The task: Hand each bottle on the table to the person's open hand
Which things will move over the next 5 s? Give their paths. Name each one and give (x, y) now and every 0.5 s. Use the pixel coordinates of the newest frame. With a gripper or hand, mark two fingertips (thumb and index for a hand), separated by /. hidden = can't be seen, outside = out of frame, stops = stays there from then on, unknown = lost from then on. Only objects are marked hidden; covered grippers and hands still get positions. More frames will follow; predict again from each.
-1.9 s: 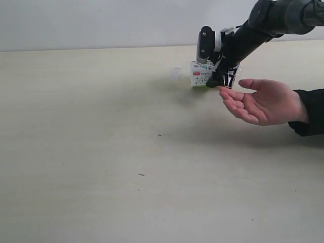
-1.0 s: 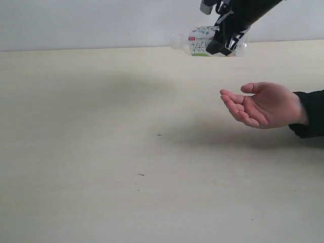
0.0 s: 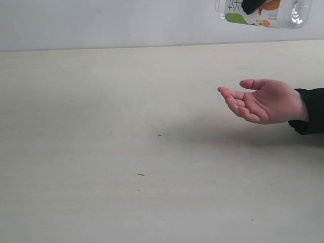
clear plastic bottle with fruit label: (263, 8) (275, 53) (274, 78) (271, 91) (268, 95) hidden hidden hidden hidden hidden hidden
person's hand: (241, 83)/(219, 89) (242, 80)/(220, 86) (248, 80)/(226, 84) (256, 80)/(231, 84) (263, 80)/(233, 88) outside outside outside outside outside outside
robot's right gripper: (241, 14)/(269, 2) (255, 63)/(289, 55) (251, 78)/(284, 74) (247, 87)/(279, 84) (240, 85)/(280, 84) (268, 6)/(317, 5) (315, 22)/(316, 22) (298, 101)/(298, 101) (297, 103)/(297, 103) (306, 99)/(306, 99) outside

